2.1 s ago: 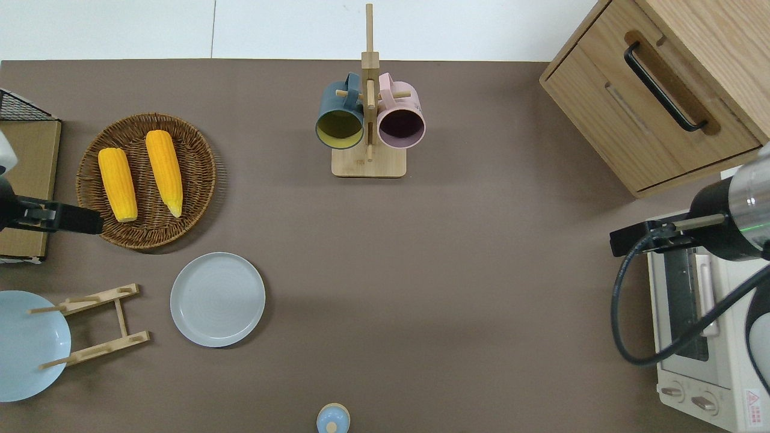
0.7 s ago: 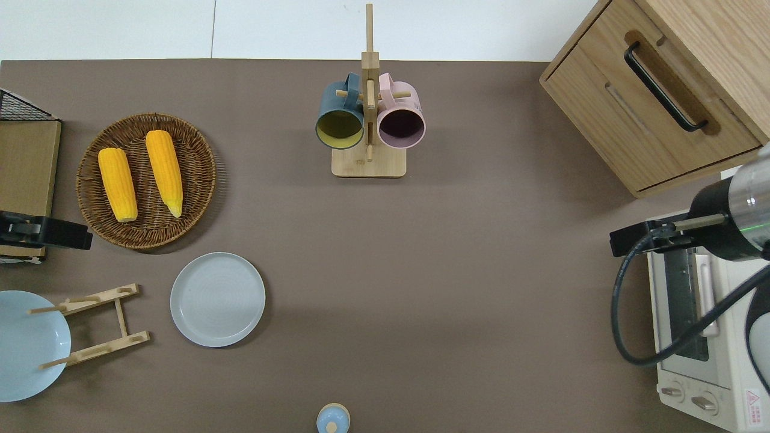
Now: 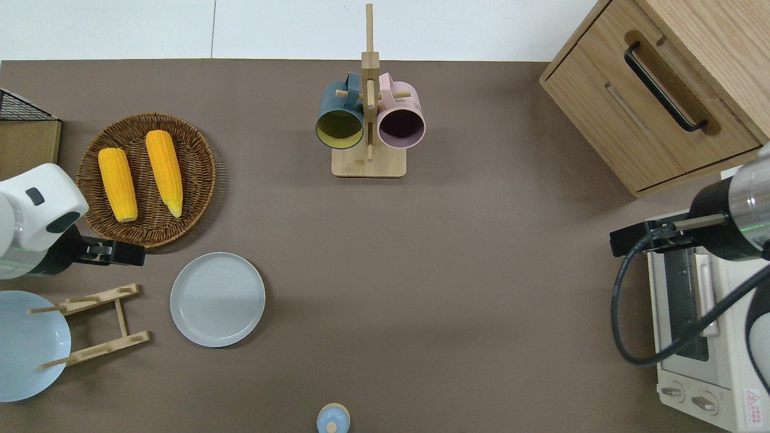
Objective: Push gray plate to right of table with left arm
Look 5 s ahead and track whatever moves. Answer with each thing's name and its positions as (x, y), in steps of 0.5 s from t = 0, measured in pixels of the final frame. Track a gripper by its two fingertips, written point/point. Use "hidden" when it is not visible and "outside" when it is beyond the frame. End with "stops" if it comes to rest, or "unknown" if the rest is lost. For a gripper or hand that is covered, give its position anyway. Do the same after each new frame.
gray plate: (218, 300) (218, 300) (218, 300) (218, 300) (221, 300) (242, 298) (268, 295) (294, 293) (335, 288) (382, 290) (432, 296)
robot's left gripper: (140, 260)/(84, 256) (166, 276)/(117, 275) (196, 293)/(151, 294) (206, 304)/(164, 305) (199, 305)/(179, 306) (189, 304)/(183, 305) (203, 302)/(201, 302) (253, 301)/(251, 301) (296, 300)/(294, 301) (345, 305)/(343, 306) (395, 315)/(393, 316)

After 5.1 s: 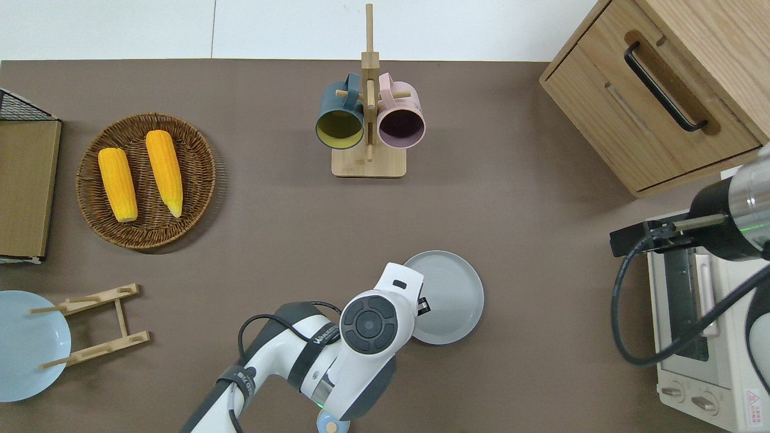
gray plate: (439, 297) (460, 299) (470, 301) stops
robot's left gripper: (401, 316)/(399, 317) (424, 320)/(422, 321) (434, 321)/(432, 322) (436, 318)/(418, 325) (431, 305)/(389, 319) (399, 293)/(352, 304) (353, 280)/(302, 289) (297, 271)/(242, 275) (216, 255)/(157, 257) (147, 245)/(85, 244) (101, 237)/(37, 238)

